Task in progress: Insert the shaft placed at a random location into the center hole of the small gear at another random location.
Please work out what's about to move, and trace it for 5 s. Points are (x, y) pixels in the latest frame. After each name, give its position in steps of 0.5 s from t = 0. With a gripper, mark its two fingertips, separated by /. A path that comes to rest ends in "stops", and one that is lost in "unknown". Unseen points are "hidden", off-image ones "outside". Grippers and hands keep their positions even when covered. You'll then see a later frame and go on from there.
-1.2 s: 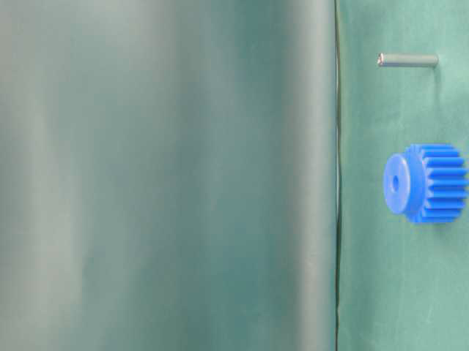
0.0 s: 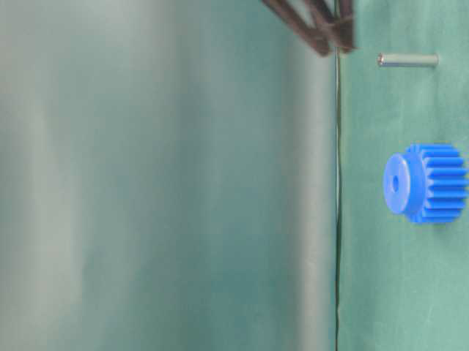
silver metal shaft: (408, 60) (408, 60) (401, 63) (379, 67) (342, 72) (341, 155) (343, 186) (362, 194) (338, 187) (333, 185) (339, 186)
black and white robot gripper: (348, 50)/(325, 53) (378, 64)/(361, 65) (383, 72)/(372, 72) (362, 76)/(355, 76) (325, 80)/(317, 80) (323, 166)/(317, 164) (324, 198)/(318, 195) (344, 207)/(338, 203) (319, 199)/(313, 196) (314, 197)/(308, 195) (320, 199)/(314, 196)

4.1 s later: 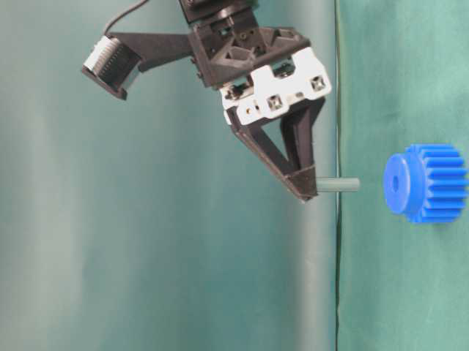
silver metal shaft: (328, 184) (334, 185) (340, 186) (351, 186) (381, 184) (400, 182) (410, 182) (413, 181) stops
black and white robot gripper: (309, 197)/(303, 194) (316, 198)/(309, 195) (322, 199)/(315, 196) (333, 199)/(327, 196) (363, 197)/(356, 194) (382, 196)/(376, 193) (395, 196)/(380, 191) (406, 199)/(373, 188) (358, 163)/(330, 157) (300, 121)/(279, 120) (266, 97)/(251, 99)

